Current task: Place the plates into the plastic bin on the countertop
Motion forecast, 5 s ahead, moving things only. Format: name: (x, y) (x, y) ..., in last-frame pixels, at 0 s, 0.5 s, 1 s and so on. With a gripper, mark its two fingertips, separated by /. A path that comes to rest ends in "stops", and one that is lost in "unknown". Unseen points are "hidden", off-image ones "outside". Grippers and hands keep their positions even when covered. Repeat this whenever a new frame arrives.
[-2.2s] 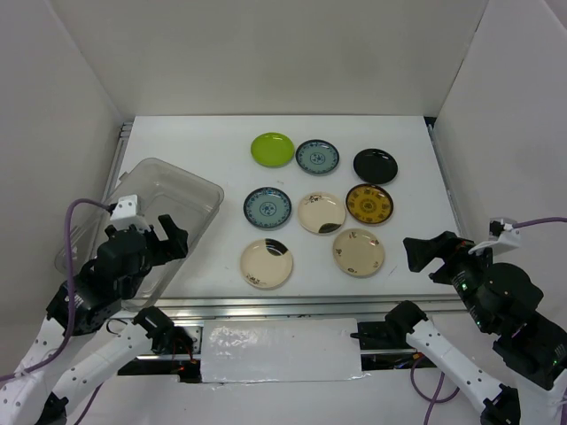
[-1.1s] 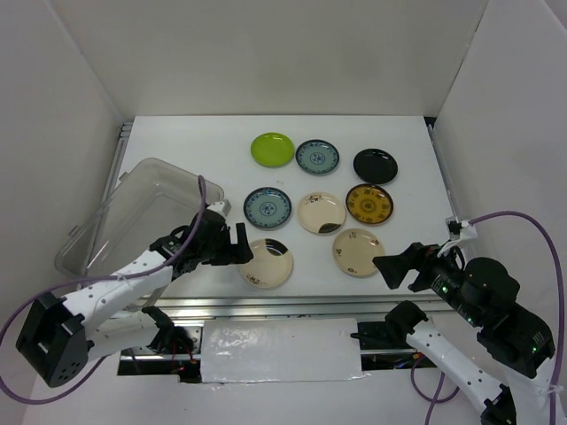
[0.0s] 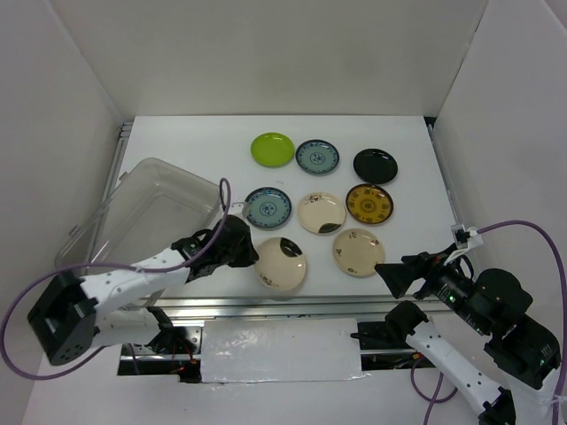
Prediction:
cream plate with dark patch: (280, 264) (192, 210) (153, 214) (159, 223) (159, 223) (159, 223) (159, 223) (159, 223) (159, 223) (159, 223) hidden
beige floral plate: (359, 252) (359, 252) (359, 252) (359, 252) (359, 252) (359, 252) (351, 242) (329, 221) (144, 199) (158, 218) hidden
robot's left gripper: (256, 254)/(256, 254) (143, 194)/(144, 194) (136, 221)/(136, 221) (153, 204)/(177, 183) (257, 232)/(284, 226) (319, 252)/(343, 250) (337, 248)/(338, 248) (292, 202)/(292, 202) (127, 217)/(127, 216) (131, 240)/(147, 214) (204, 212)/(226, 199)
robot's right gripper: (375, 260)/(400, 254) (372, 259)/(396, 251) (371, 259)/(395, 250) (371, 260)/(394, 250) (369, 256)/(392, 249) (373, 258)/(394, 252) (377, 262)/(397, 254) (378, 261)/(397, 254) (372, 262)/(392, 255) (368, 260)/(388, 254) (354, 252)/(374, 249)

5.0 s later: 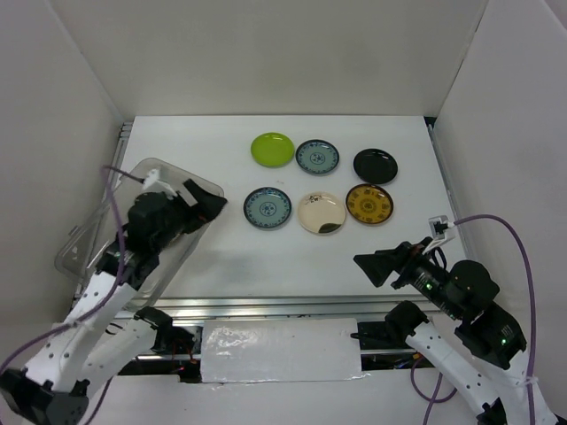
cream plate with dark patch: (322, 212) (322, 212) (322, 212) (324, 213) (325, 213) (264, 202) (153, 197) (157, 220) stops
robot's left gripper: (204, 212)/(226, 199) (262, 239)/(286, 227) (297, 236)/(318, 222) (303, 231)/(315, 221) (307, 226)/(307, 226) (247, 177)/(247, 177) (133, 217)/(133, 216) (131, 236)/(144, 207) (236, 226)/(261, 214) (239, 235)/(258, 214) (252, 221)/(257, 214)
robot's right gripper: (354, 252)/(374, 249) (356, 252)/(374, 248) (362, 254)/(380, 249) (374, 258)/(391, 253) (377, 260)/(395, 254) (381, 259)/(399, 253) (376, 261)/(394, 254) (373, 259)/(391, 253) (362, 256)/(380, 251) (365, 258)/(382, 252) (371, 260)/(388, 254)

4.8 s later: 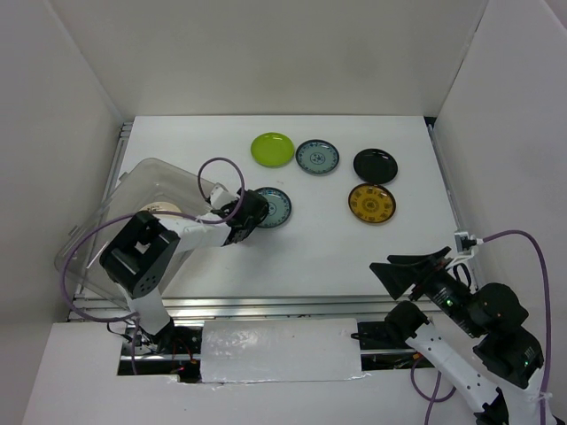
blue patterned plate: (268, 207) (275, 203) (174, 155) (159, 226) (158, 224) hidden (157, 222) stops
yellow patterned plate: (372, 204) (372, 204) (372, 204) (372, 204) (372, 204) (372, 204) (372, 204) (353, 201) (279, 212) (239, 199) (153, 211)
robot's left gripper: (245, 226)/(260, 207) (257, 213)/(257, 213) (157, 172)/(157, 172) (141, 243)/(143, 236) (148, 210)/(168, 188) (225, 229)/(252, 227) (235, 235)/(263, 237) (231, 239)/(259, 239) (239, 213)/(265, 209) (219, 199)/(219, 199) (129, 223)/(129, 222)
robot's right gripper: (370, 259)/(387, 253) (373, 261)/(390, 254) (373, 261)/(389, 254) (368, 262)/(384, 255) (353, 236)/(374, 243) (386, 200)/(397, 226) (383, 208)/(388, 221) (376, 213)/(376, 213) (306, 219)/(306, 219) (287, 209)/(303, 216) (297, 215)/(312, 225)

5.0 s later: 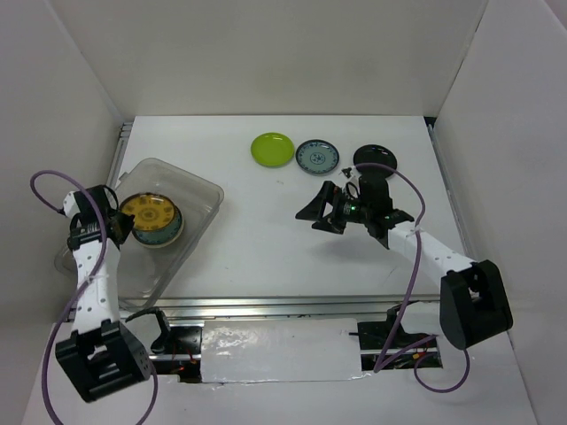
yellow patterned plate: (147, 212) (157, 222) (157, 222) (157, 222) (157, 222) (157, 222) (157, 222) (157, 222) (157, 222) hidden hidden
black plate: (375, 162) (375, 162) (375, 162) (375, 162) (372, 162) (301, 170) (254, 199) (147, 202) (151, 218) (156, 223) (157, 222)
robot's left gripper: (129, 225)/(129, 224) (131, 227)/(150, 202) (162, 225)/(189, 214) (163, 225)/(191, 215) (164, 220)/(192, 211) (225, 196)/(245, 191) (242, 192)/(242, 191) (131, 210)/(132, 209) (133, 231)/(145, 206) (120, 225)/(143, 201) (137, 220)/(165, 204)
robot's right gripper: (298, 214)/(313, 224) (317, 198)/(334, 213) (384, 173)/(389, 196) (385, 171)/(387, 180) (383, 176)/(383, 176) (317, 184)/(317, 184) (284, 203)/(285, 204) (298, 208)/(313, 218) (313, 208)/(327, 217) (326, 180)/(339, 201) (325, 158)/(333, 173)

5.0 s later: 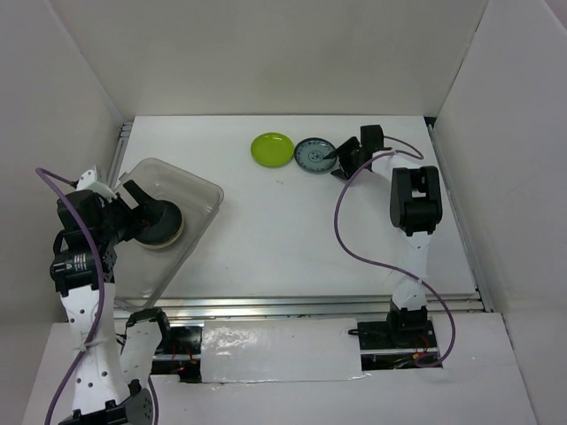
blue patterned plate: (315, 155) (315, 155) (326, 169) (243, 189) (184, 192) (153, 219) (155, 222) stops
lime green plate: (272, 150) (272, 150) (272, 150) (272, 150) (272, 150) (272, 150) (272, 150) (273, 150) (271, 156) (232, 185) (205, 186)
robot's left gripper: (137, 220)/(164, 203) (140, 224)/(167, 208) (162, 209)/(187, 197) (213, 194)/(233, 186) (168, 198)/(168, 198) (130, 241)/(143, 213) (117, 224)/(141, 200) (129, 226)/(157, 208) (139, 224)/(166, 208) (206, 205)/(226, 198) (190, 196)/(191, 195)
robot's right gripper: (325, 158)/(333, 173) (330, 163)/(333, 168) (344, 178)/(344, 178) (270, 190)/(270, 190) (273, 190)/(289, 200) (287, 200)/(303, 211) (288, 165)/(303, 184) (286, 149)/(294, 160) (293, 166)/(293, 166) (259, 188)/(259, 188) (257, 196)/(277, 202)

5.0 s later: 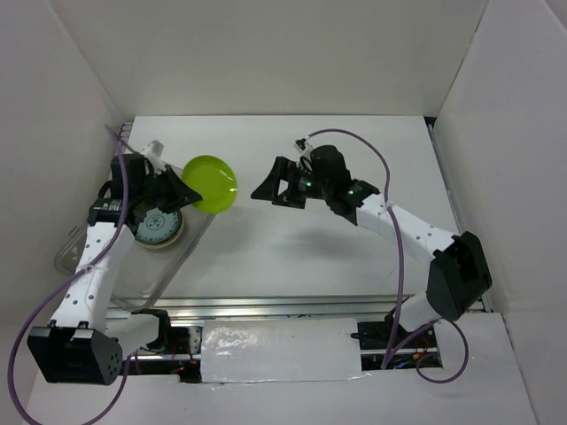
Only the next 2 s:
lime green plate: (209, 184) (155, 210) (156, 215) stops
robot's left gripper: (197, 197)/(198, 196) (146, 226)/(154, 212) (111, 235)/(131, 207) (115, 236)/(149, 220) (121, 268)/(155, 254)
robot's right gripper: (253, 194)/(273, 200) (286, 213)/(305, 219) (302, 209)/(322, 213) (356, 211)/(385, 214) (425, 231)/(458, 236)

